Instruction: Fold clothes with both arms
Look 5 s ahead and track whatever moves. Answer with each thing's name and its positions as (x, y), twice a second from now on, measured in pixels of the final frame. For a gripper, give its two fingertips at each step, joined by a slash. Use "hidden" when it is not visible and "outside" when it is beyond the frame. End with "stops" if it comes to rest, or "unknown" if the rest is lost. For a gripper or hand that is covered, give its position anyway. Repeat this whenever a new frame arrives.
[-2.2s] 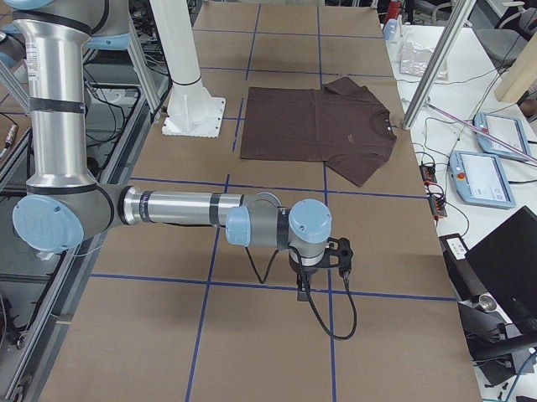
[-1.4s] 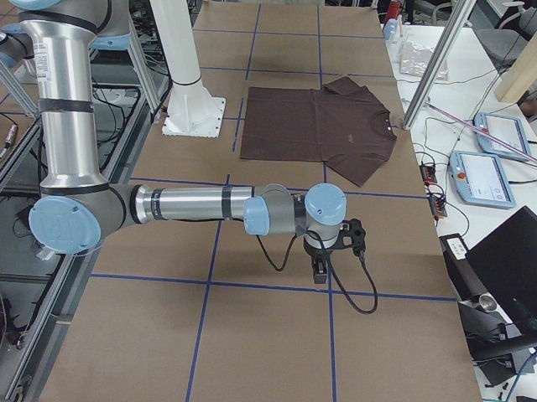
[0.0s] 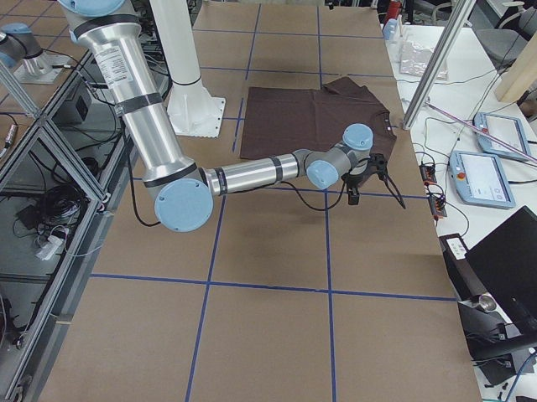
robot's right gripper: (347, 182)/(351, 203) (355, 172)/(357, 191) (359, 171)/(361, 188) (357, 174)/(359, 189) (357, 177)/(358, 190) (356, 179)/(357, 190) (357, 183)/(357, 187) (359, 177)/(359, 177) (360, 148)/(360, 149) (351, 130)/(351, 130) (346, 128)/(347, 130)

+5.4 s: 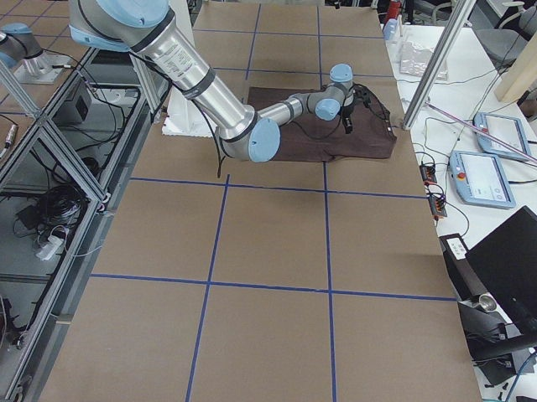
robot's left gripper: (341, 3)/(337, 10) (345, 24)/(345, 32) (343, 54)/(344, 62) (342, 70)/(345, 78) (343, 72)/(345, 81) (343, 73)/(345, 81) (344, 75)/(345, 81) (345, 78)/(346, 80) (348, 80)/(348, 80) (355, 80)/(355, 81) (349, 96)/(349, 96)
robot's right gripper: (344, 124)/(347, 133) (340, 120)/(341, 135) (332, 127)/(334, 144) stops

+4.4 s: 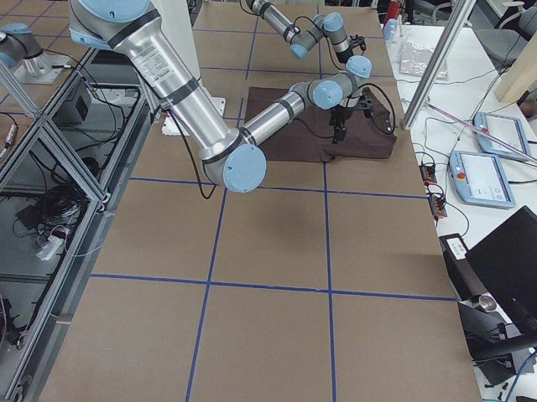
robot's left gripper: (354, 80)/(354, 80) (350, 93)/(351, 93) (346, 102)/(346, 102) (343, 98)/(346, 104) (325, 85)/(327, 92) (315, 68)/(315, 75) (314, 64)/(314, 71) stops
robot's right gripper: (331, 126)/(334, 143) (331, 126)/(334, 143) (330, 127)/(333, 144) (324, 127)/(327, 145) (294, 135)/(293, 152) (265, 148)/(261, 163) (249, 150)/(243, 165) (243, 152)/(238, 167) (242, 153)/(238, 166) (243, 154)/(240, 163) (243, 156)/(242, 157)

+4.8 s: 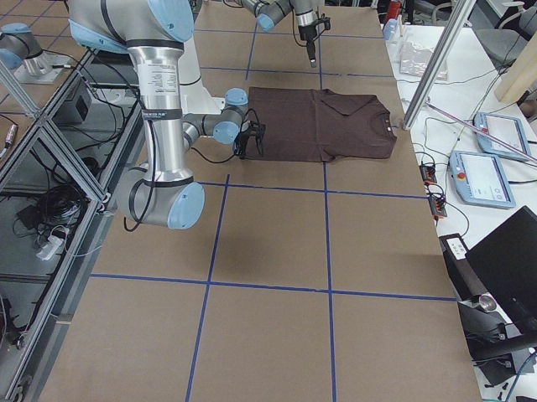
robot's left gripper: (314, 62)/(314, 68) (313, 61)/(313, 68) (297, 59)/(299, 64) (260, 75)/(265, 81) (248, 82)/(253, 89) (249, 83)/(254, 90) (249, 83)/(254, 91) (249, 85)/(254, 92) (250, 87)/(253, 91) (251, 88)/(252, 89) (247, 80)/(247, 80)
robot's right gripper: (243, 155)/(242, 159) (243, 154)/(243, 154) (245, 148)/(244, 149) (247, 144)/(246, 144) (247, 141)/(247, 141) (247, 141)/(247, 141) (248, 140)/(248, 140) (248, 138)/(248, 139) (249, 136)/(249, 136) stops

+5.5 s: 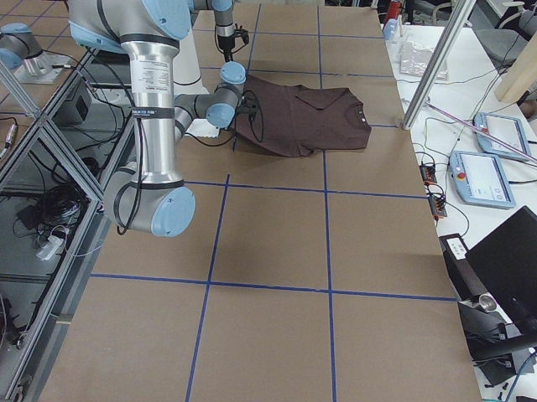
dark brown T-shirt: (300, 118) (302, 119) (306, 119) (313, 119) (320, 118) (323, 118) stops
robot's left gripper: (231, 74)/(231, 74) (230, 65)/(230, 66) (262, 58)/(262, 58) (304, 56)/(304, 57) (326, 68)/(326, 68) (331, 74)/(332, 75) (334, 75)/(334, 75) (335, 75)/(335, 75) (337, 69)/(340, 74) stops
robot's right gripper: (228, 128)/(228, 129) (229, 121)/(229, 122) (273, 126)/(273, 127) (314, 124)/(314, 125) (345, 121)/(345, 122) (358, 128)/(358, 129) (361, 130)/(361, 130) (357, 128)/(357, 129) (355, 124)/(354, 132) (338, 123)/(333, 140) (308, 138)/(303, 154)

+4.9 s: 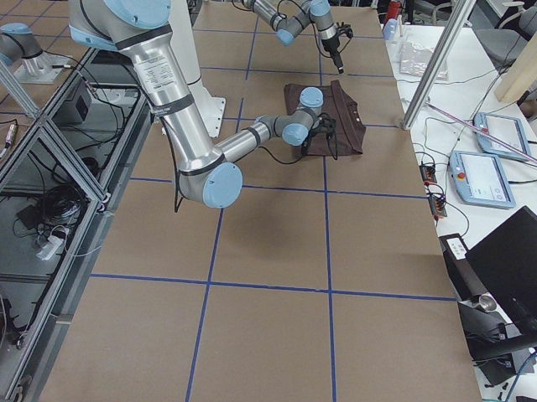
dark brown T-shirt: (325, 120) (325, 120) (325, 120) (325, 120) (311, 127) (292, 138) (273, 148) (267, 152) stops
robot's left gripper: (337, 65)/(341, 73) (336, 65)/(341, 73) (336, 65)/(340, 72) (336, 64)/(340, 72) (335, 64)/(340, 72) (335, 65)/(339, 72) (332, 67)/(336, 74) (296, 86)/(302, 91) (263, 102)/(270, 108) (260, 105)/(266, 110) (263, 109)/(264, 110)
robot's right gripper: (310, 137)/(305, 154) (301, 142)/(297, 157) (304, 148)/(301, 158) (302, 149)/(300, 157) (300, 152)/(300, 152) (263, 156)/(263, 156) (216, 159)/(216, 160) (232, 137)/(230, 151) (255, 124)/(252, 144) (259, 124)/(257, 144) (260, 124)/(257, 144)

